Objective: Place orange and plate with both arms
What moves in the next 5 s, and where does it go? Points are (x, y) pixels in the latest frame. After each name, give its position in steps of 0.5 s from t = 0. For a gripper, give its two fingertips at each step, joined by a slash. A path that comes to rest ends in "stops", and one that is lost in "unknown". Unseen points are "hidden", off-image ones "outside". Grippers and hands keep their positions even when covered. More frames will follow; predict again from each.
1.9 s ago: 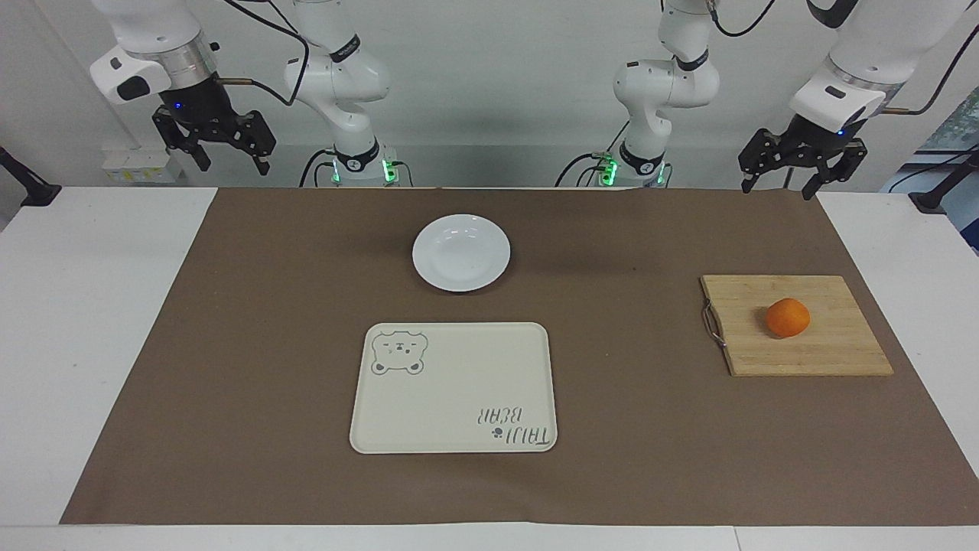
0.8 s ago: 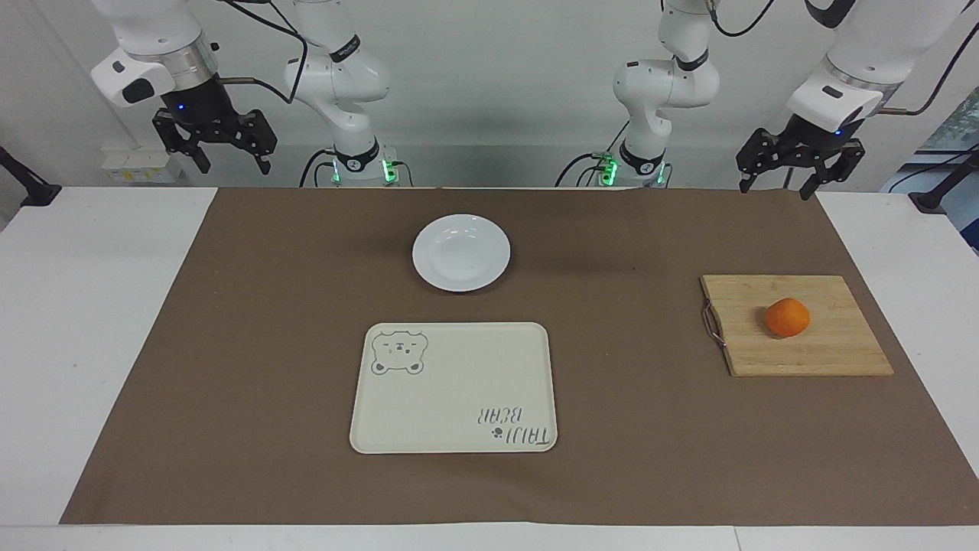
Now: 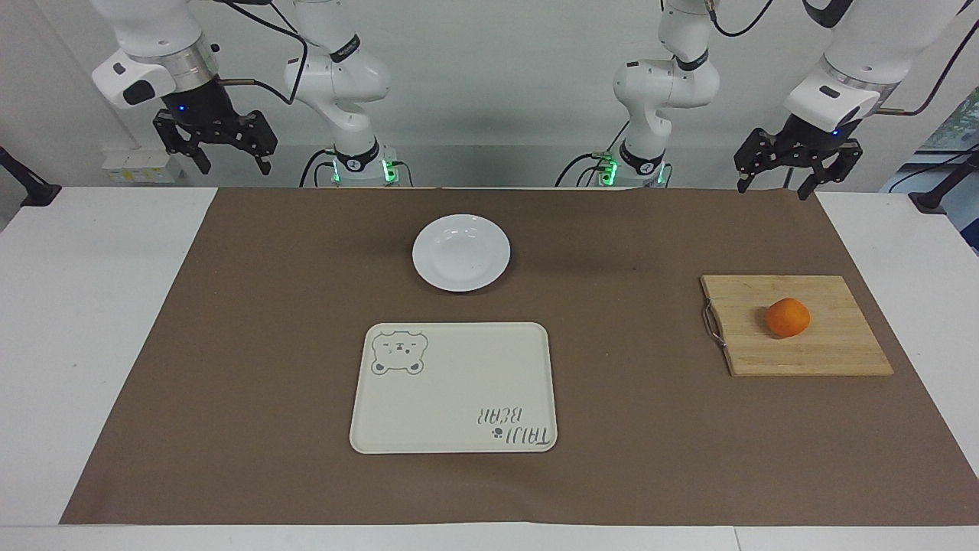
robot's left gripper: (746, 189)/(802, 194) (745, 189)/(802, 195) (743, 189)/(800, 195) (743, 189)/(800, 195) (746, 194)/(803, 200) (771, 227)/(827, 233) (795, 266)/(849, 273) (784, 311)/(832, 320) (781, 314)/(826, 322) (772, 316)/(816, 324) (774, 318)/(810, 326)

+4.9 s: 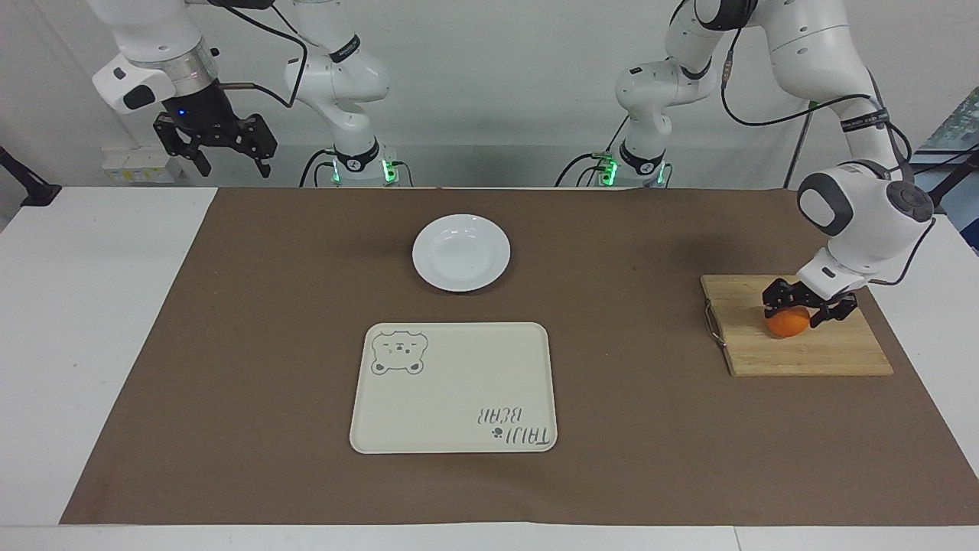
orange: (786, 317) (786, 318) (746, 315) (657, 309) (550, 269) (477, 240) (466, 242) stops
robot's left gripper: (774, 318)/(812, 325) (770, 319)/(807, 327) (724, 311)/(760, 324) (614, 301)/(649, 312) (497, 255)/(530, 263) (458, 237)/(490, 246) (445, 241)/(476, 251) (445, 243)/(476, 252) (450, 239)/(488, 249) (517, 240)/(558, 249) (628, 261)/(675, 270)

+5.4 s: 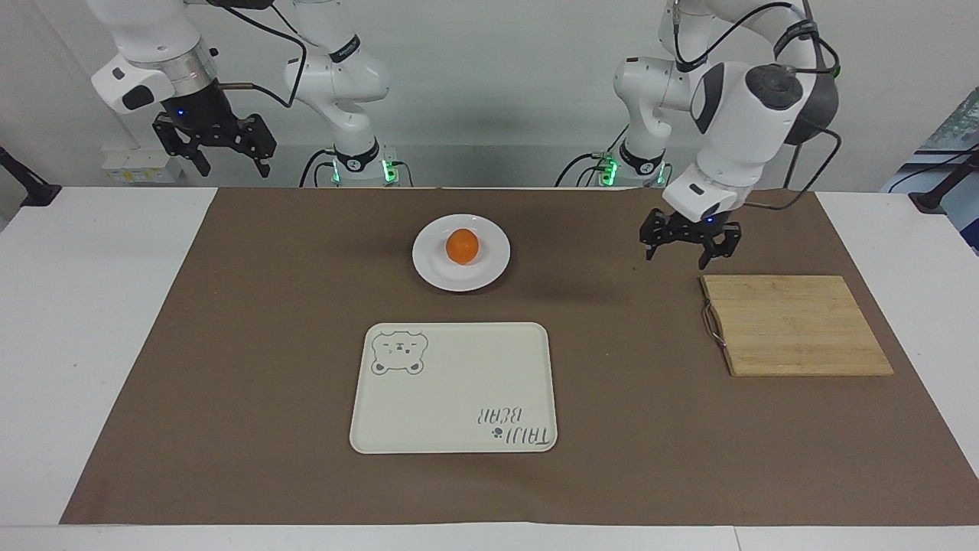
robot's left gripper: (711, 235)/(764, 243) (755, 196)/(813, 202) (756, 196)/(813, 203) (746, 188)/(801, 195) (750, 187)/(806, 194) stops
robot's right gripper: (209, 171)/(265, 173) (232, 190)/(286, 185) (290, 226)/(334, 216) (344, 254)/(380, 238) (382, 258)/(413, 240) (399, 261)/(426, 243) (412, 266)/(439, 249) (416, 262)/(442, 247) (425, 258)/(438, 251) (433, 253)/(435, 252) (427, 256)/(429, 255)

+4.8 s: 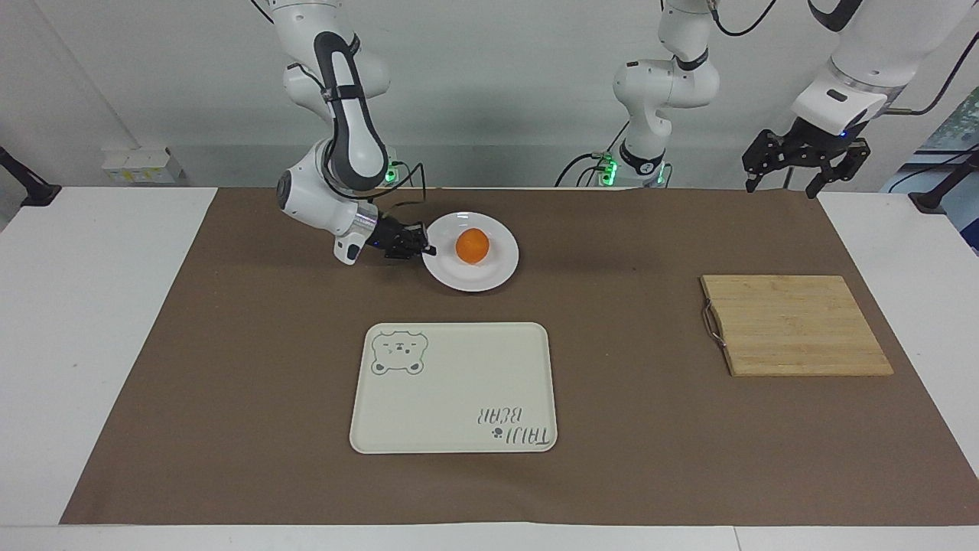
orange: (473, 245) (472, 247) (466, 266) (461, 315) (474, 397) (492, 390) (500, 383) (493, 379) (486, 373) stops
white plate: (471, 251) (469, 252) (444, 261) (435, 307) (452, 380) (468, 380) (474, 377) (470, 373) stops
robot's right gripper: (432, 254)/(434, 253) (417, 256)/(418, 255) (401, 264)/(402, 263) (390, 302)/(391, 301) (406, 369)/(407, 368) (431, 373)/(432, 372) (428, 366)/(430, 366) (422, 363)/(423, 363) (400, 366)/(416, 361) (360, 366)/(395, 353) (317, 344)/(362, 336)

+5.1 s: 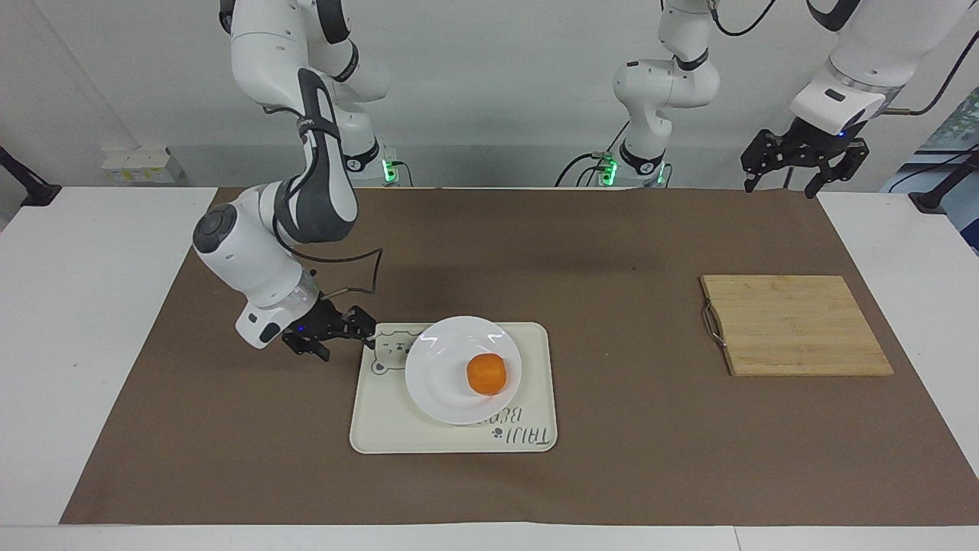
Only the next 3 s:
robot's right gripper: (308, 329)/(355, 323) (261, 284)/(313, 282) (233, 232)/(287, 234) (193, 194)/(246, 201) (181, 172)/(233, 180) (205, 175)/(257, 181) (215, 175)/(267, 179)

